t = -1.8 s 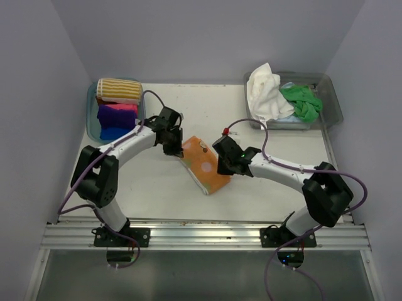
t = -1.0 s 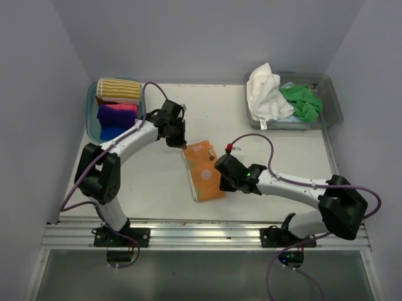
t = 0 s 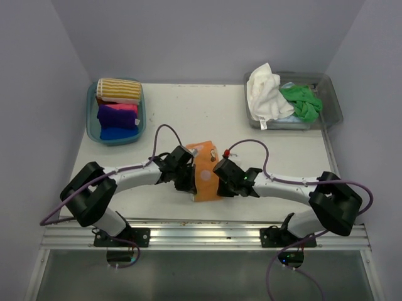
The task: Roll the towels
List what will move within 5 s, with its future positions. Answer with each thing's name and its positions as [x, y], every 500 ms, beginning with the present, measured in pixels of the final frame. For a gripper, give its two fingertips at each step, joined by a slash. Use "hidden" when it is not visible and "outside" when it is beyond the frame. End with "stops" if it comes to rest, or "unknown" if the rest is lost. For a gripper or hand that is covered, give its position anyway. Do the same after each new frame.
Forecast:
robot's left gripper: [196, 192]/[196, 192] [186, 196]/[192, 196] [189, 199]/[193, 199] [190, 200]/[194, 200] [188, 200]/[192, 200] [189, 199]/[191, 198] [193, 190]/[193, 190] [188, 193]/[194, 192] [189, 195]/[190, 195] [187, 194]/[193, 193] [189, 198]/[195, 196]
robot's right gripper: [218, 193]/[219, 193] [216, 194]/[225, 194] [218, 198]/[224, 198] [220, 198]/[220, 198] [215, 201]/[215, 201] [215, 200]/[215, 200] [217, 197]/[217, 197] stops

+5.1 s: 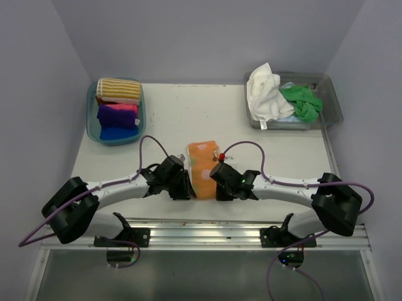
orange polka-dot towel: [205, 171] [205, 171] [206, 170] [205, 167] [205, 164] [206, 162] [206, 162] [207, 162] stops
robot's left gripper: [190, 198]/[195, 196] [193, 199]/[193, 199] [194, 198]/[194, 198] [197, 190]/[197, 190] [193, 177]/[193, 177] [193, 175]/[193, 175] [188, 169]/[194, 167] [201, 171]/[201, 171] stops
robot's right gripper: [217, 197]/[218, 197] [219, 195]/[225, 195] [218, 197]/[219, 197] [220, 192]/[220, 192] [219, 177]/[219, 177] [219, 172]/[219, 172] [219, 172]/[219, 172] [219, 173]/[219, 173] [220, 174]/[223, 173] [220, 162]/[221, 162] [213, 168]/[214, 168]

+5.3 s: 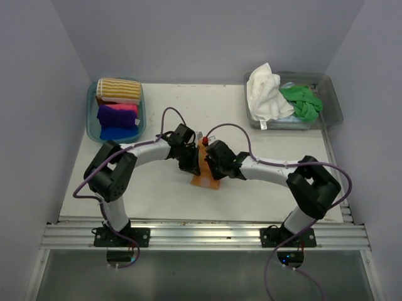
orange polka-dot towel: [209, 164] [213, 170] [214, 173] [214, 173] [214, 173] [213, 173] [212, 173] stops
robot's left gripper: [200, 174]/[200, 174] [198, 175]/[198, 175] [199, 177]/[199, 177] [199, 177]/[199, 177] [199, 177]/[199, 177] [193, 168]/[199, 167] [181, 164]/[192, 162] [178, 183]/[191, 177] [186, 182]/[193, 178] [190, 183]/[190, 183] [190, 183]/[190, 183]
robot's right gripper: [213, 174]/[214, 174] [205, 185]/[206, 185] [204, 186]/[212, 183] [197, 196]/[205, 188] [202, 191]/[203, 190] [199, 191]/[200, 190] [199, 191]/[199, 191] [199, 192]/[199, 191] [199, 192]/[199, 191] [197, 190]/[204, 185] [192, 197]/[200, 187]

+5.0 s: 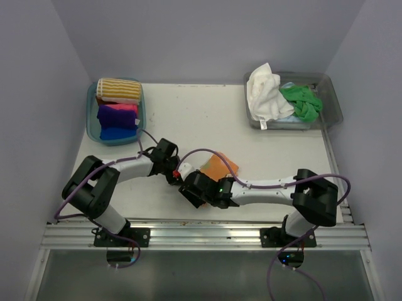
robot's left gripper: [190, 183]/[190, 183] [192, 182]/[192, 182] [192, 183]/[192, 183] [187, 183]/[193, 179] [184, 181]/[190, 176] [184, 180]/[190, 177] [191, 174]/[196, 172] [195, 169]/[200, 167] [193, 169]/[195, 168] [198, 172]/[199, 172] [202, 174]/[202, 174]
robot's right gripper: [192, 197]/[200, 187] [196, 198]/[202, 190] [202, 192]/[202, 192] [201, 188]/[202, 188] [197, 191]/[197, 191] [199, 187]/[199, 187] [200, 186]/[200, 186] [200, 183]/[200, 184] [200, 184]/[200, 184] [200, 184]/[201, 184] [210, 176]/[216, 176]

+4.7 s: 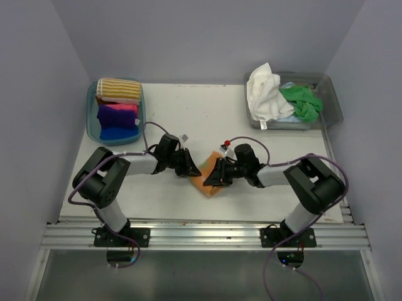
orange polka-dot towel: [212, 174] [213, 174] [213, 174] [213, 174] [214, 174] [214, 174] [214, 174] [211, 174] [202, 174] [194, 178] [196, 179]
robot's left gripper: [200, 174]/[200, 174] [202, 174]/[203, 174] [203, 174]/[203, 174] [203, 175]/[203, 175] [203, 175]/[203, 174] [203, 175]/[203, 175] [203, 175]/[203, 175] [201, 175]/[205, 173] [186, 172]/[201, 165] [177, 163]/[191, 156] [165, 165]/[179, 156]
robot's right gripper: [203, 184]/[206, 184] [209, 179]/[209, 178] [214, 187]/[214, 187] [211, 180]/[211, 180] [198, 191]/[204, 184] [197, 191]/[204, 181] [201, 192]/[207, 183] [205, 187]/[206, 186] [194, 190]/[195, 188] [188, 193]/[190, 192] [189, 192]/[190, 191]

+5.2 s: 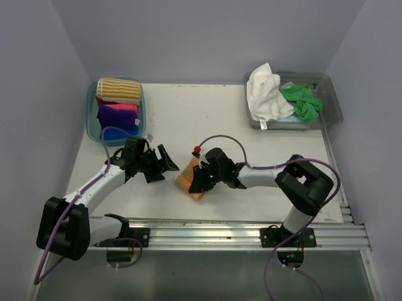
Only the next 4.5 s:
robot's left gripper: [165, 178]/[178, 169] [177, 188]/[187, 181] [181, 186]/[188, 180] [185, 184]/[191, 178] [185, 184]/[192, 179] [185, 185]/[191, 179] [184, 185]/[192, 179] [178, 188]/[192, 177] [179, 187]/[191, 178] [183, 184]/[188, 180]
robot's right gripper: [190, 191]/[192, 191] [192, 190]/[193, 190] [192, 189]/[193, 190] [196, 186]/[202, 186] [196, 187]/[205, 180] [193, 194]/[199, 186] [197, 191]/[201, 185] [195, 187]/[199, 184] [191, 189]/[194, 188] [188, 191]/[193, 190]

